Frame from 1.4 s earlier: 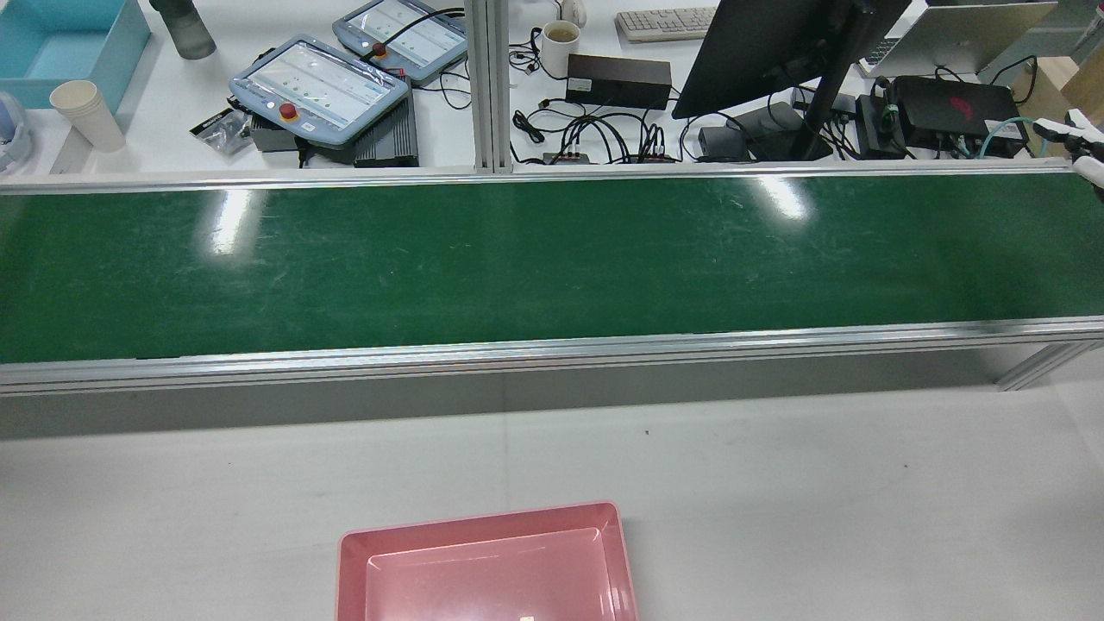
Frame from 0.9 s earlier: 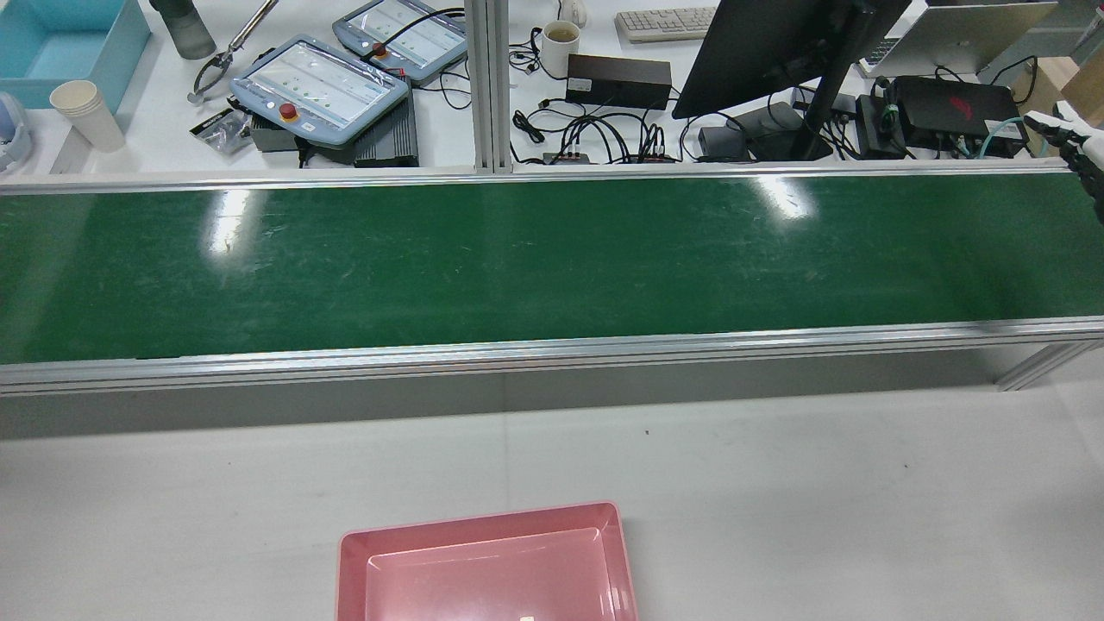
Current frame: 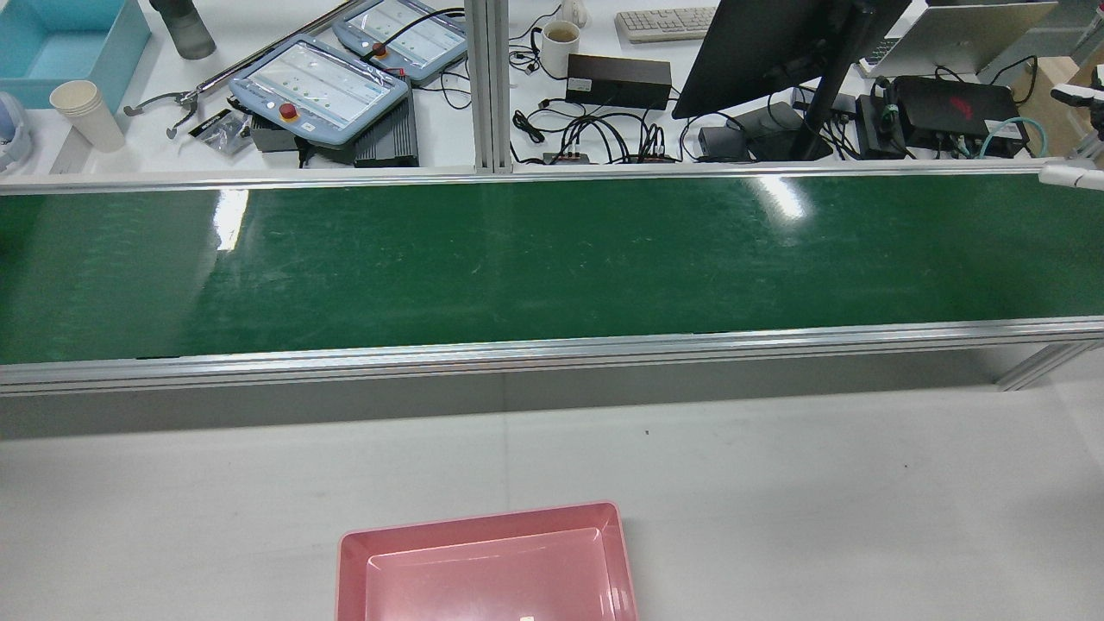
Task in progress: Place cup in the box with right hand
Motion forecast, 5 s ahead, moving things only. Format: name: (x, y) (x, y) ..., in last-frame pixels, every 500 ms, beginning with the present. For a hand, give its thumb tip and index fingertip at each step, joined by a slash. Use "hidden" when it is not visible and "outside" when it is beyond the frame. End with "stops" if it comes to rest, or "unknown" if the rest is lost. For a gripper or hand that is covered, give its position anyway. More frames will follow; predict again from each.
light blue plastic cup: hidden (28, 233) (83, 230) (160, 227) (236, 225) (312, 222) (387, 220) (461, 217) (535, 214) (605, 213) (680, 212)
right robot hand: (1040, 174)/(1051, 91) (975, 170)/(974, 81) (964, 158)/(958, 72) (961, 174)/(948, 89) (959, 185)/(945, 101) (960, 188)/(946, 108) (961, 192)/(948, 114) (954, 192)/(942, 115) (945, 190)/(933, 114) (951, 205)/(934, 128) (958, 219)/(939, 141)

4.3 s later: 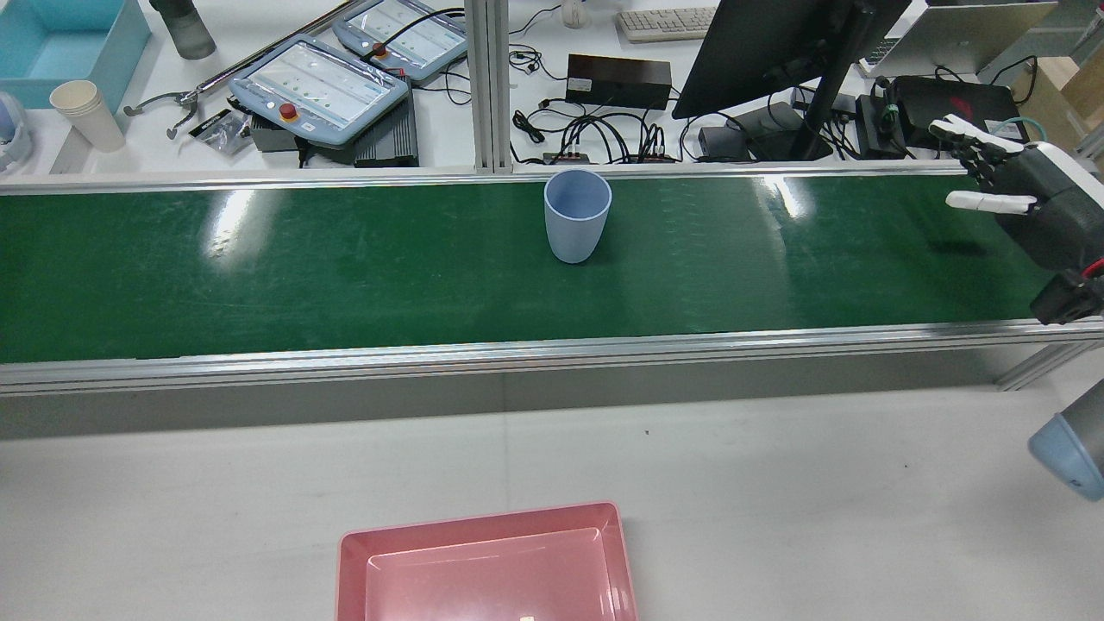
light blue plastic cup: (576, 214) (653, 212) (720, 211) (785, 210) (849, 208) (903, 206) (937, 201) (943, 179) (909, 154) (772, 240) (634, 374)
right robot hand: (947, 198)/(932, 122) (957, 215)/(939, 137) (955, 222)/(936, 145) (951, 228)/(930, 152) (944, 229)/(924, 154) (934, 227)/(915, 165) (917, 221)/(902, 195) (907, 195)/(890, 160) (873, 171)/(848, 115) (739, 278)/(698, 203) (615, 416)/(558, 318)

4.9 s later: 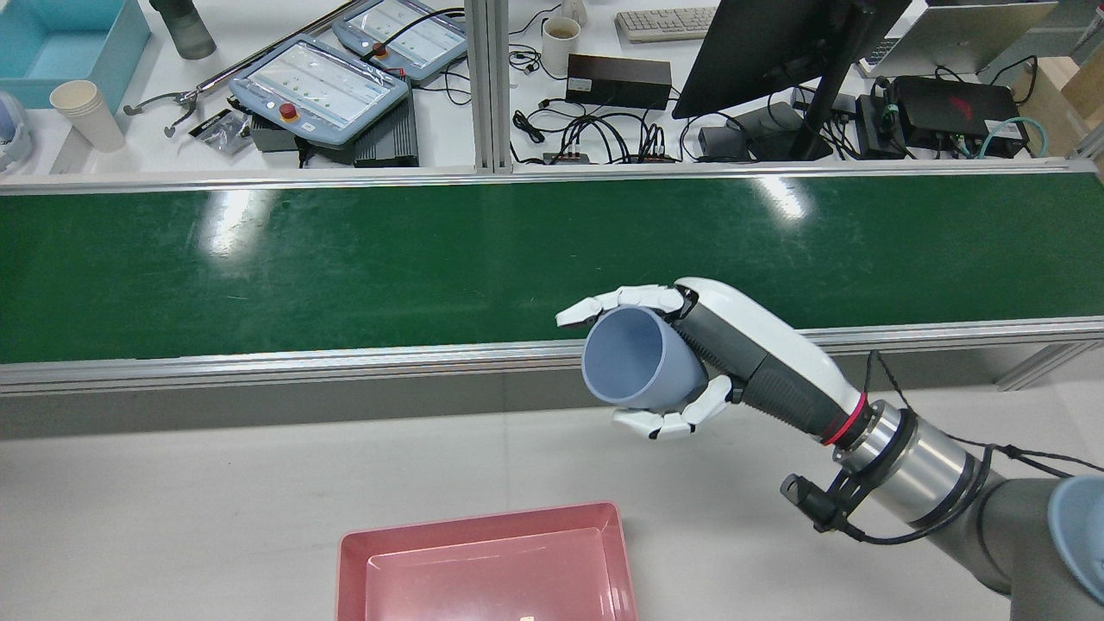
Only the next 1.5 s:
light blue plastic cup: (642, 359) (607, 429) (571, 499) (543, 555)
metal reacher grabber tool: (238, 69) (230, 69) (222, 69) (216, 69)
robot's right hand: (629, 365) (549, 504) (547, 517) (692, 307)

